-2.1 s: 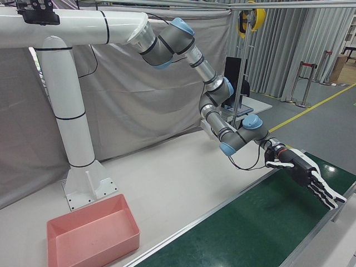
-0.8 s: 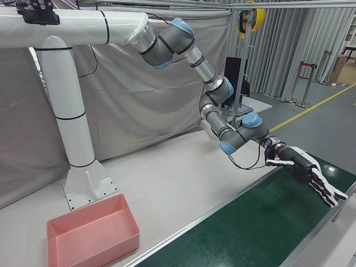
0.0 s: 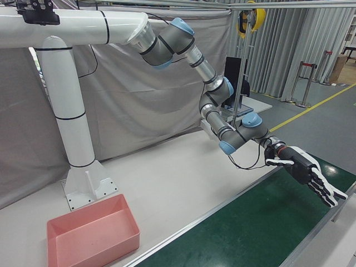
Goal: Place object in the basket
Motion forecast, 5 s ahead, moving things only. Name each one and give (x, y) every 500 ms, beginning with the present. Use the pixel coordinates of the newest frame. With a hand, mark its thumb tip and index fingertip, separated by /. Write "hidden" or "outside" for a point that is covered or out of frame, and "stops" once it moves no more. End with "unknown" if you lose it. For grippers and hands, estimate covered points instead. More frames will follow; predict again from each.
orange drink bottle with yellow cap: hidden hidden hidden hidden hidden hidden hidden (131, 266) (144, 264) (163, 262) (177, 257)
five-fingered robot hand: (267, 161)/(347, 197) (267, 161)/(347, 198) (266, 162)/(347, 198) (266, 162)/(347, 199) (266, 162)/(347, 199) (266, 162)/(346, 199) (266, 162)/(346, 199) (266, 162)/(346, 199) (266, 163)/(346, 200) (263, 165)/(342, 204) (242, 178)/(315, 226)

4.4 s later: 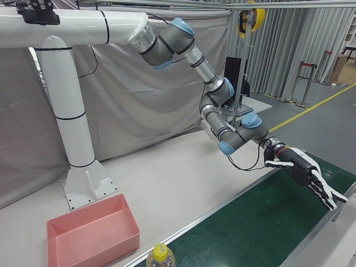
orange drink bottle with yellow cap: (161, 263) (175, 257) (189, 252) (203, 247) (210, 243) (200, 235) (166, 223) (133, 212) (110, 204) (101, 202) (92, 201)
five-fingered robot hand: (266, 163)/(347, 201) (245, 176)/(319, 223) (225, 189)/(292, 244) (204, 201)/(265, 266) (196, 220)/(228, 255) (179, 224)/(191, 242) (149, 208)/(154, 230) (119, 192)/(117, 219) (99, 181)/(91, 211) (92, 177)/(81, 208) (85, 173)/(70, 205)

